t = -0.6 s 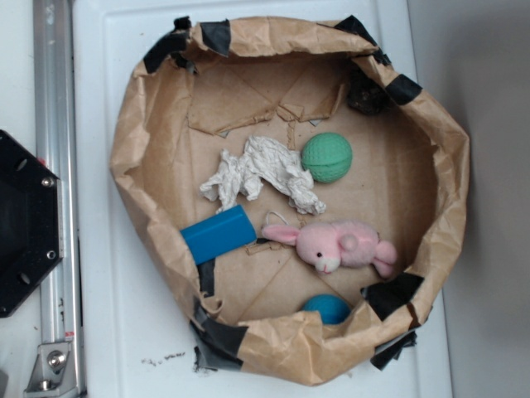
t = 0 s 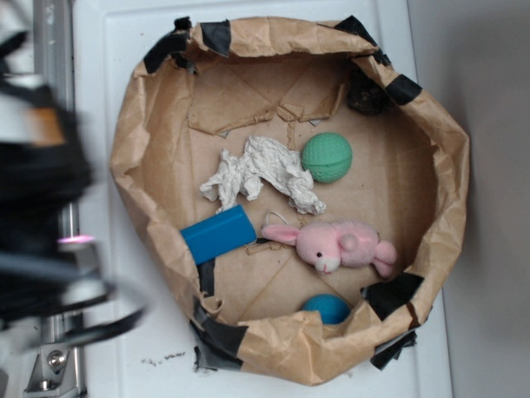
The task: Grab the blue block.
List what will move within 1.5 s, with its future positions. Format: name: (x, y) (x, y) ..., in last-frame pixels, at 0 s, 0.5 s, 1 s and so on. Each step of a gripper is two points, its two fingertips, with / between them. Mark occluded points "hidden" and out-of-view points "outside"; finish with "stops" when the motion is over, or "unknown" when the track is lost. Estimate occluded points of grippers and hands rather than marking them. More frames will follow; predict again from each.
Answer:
black robot gripper: outside (228, 159)/(243, 247) (203, 191)/(218, 274) (210, 212)/(221, 265)

